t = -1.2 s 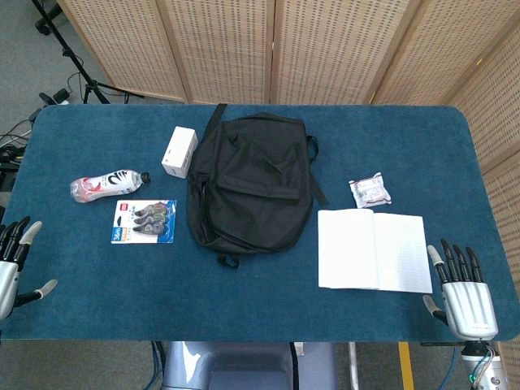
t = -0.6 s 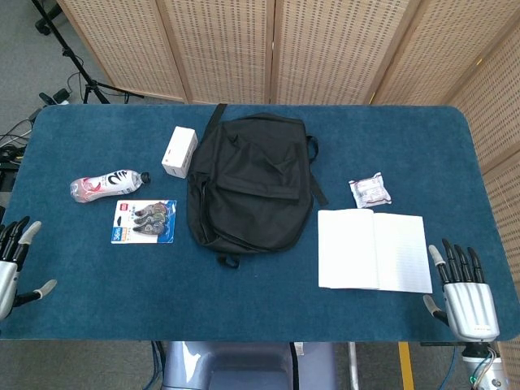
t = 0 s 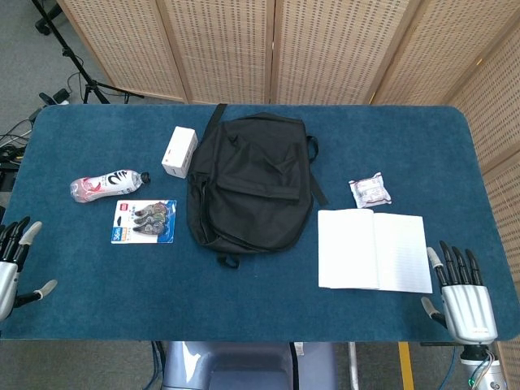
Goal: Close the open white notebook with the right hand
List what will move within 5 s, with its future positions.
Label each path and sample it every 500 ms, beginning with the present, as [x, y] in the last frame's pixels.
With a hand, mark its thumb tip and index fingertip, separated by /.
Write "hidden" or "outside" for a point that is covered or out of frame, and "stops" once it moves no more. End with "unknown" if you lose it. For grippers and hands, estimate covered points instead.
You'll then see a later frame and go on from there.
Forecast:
right robot hand: [423, 299]/[429, 249] [400, 305]/[404, 256] [368, 308]/[370, 260] [350, 304]/[351, 256] [346, 299]/[348, 251] [344, 296]/[345, 249] [344, 293]/[346, 246] [343, 291]/[345, 245] [343, 290]/[345, 244] [343, 288]/[346, 242] [349, 280]/[349, 242]

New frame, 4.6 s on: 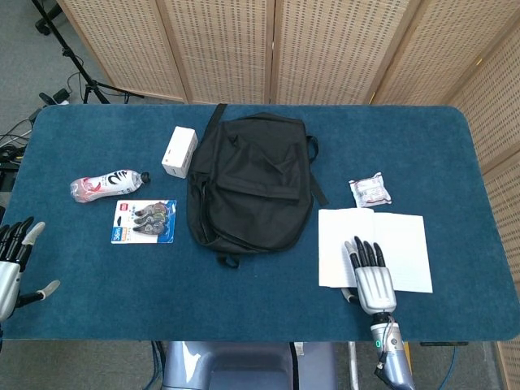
white notebook with yellow spine: [374, 250] [378, 244] [380, 243] [381, 242] [385, 241] [392, 238] [399, 235] [400, 234] [401, 234] [405, 236] [406, 239]
small white snack packet: [370, 191] [370, 188] [371, 188] [372, 187] [373, 186] [375, 184] [377, 182] stops
right robot hand: [343, 288]/[346, 242] [350, 279]/[349, 242] [354, 279]/[356, 242] [357, 277]/[364, 241] [364, 275]/[373, 239] [371, 272]/[382, 236] [378, 269]/[392, 232] [391, 268]/[409, 232] [405, 268]/[426, 234] [413, 269]/[439, 233] [415, 269]/[442, 231]

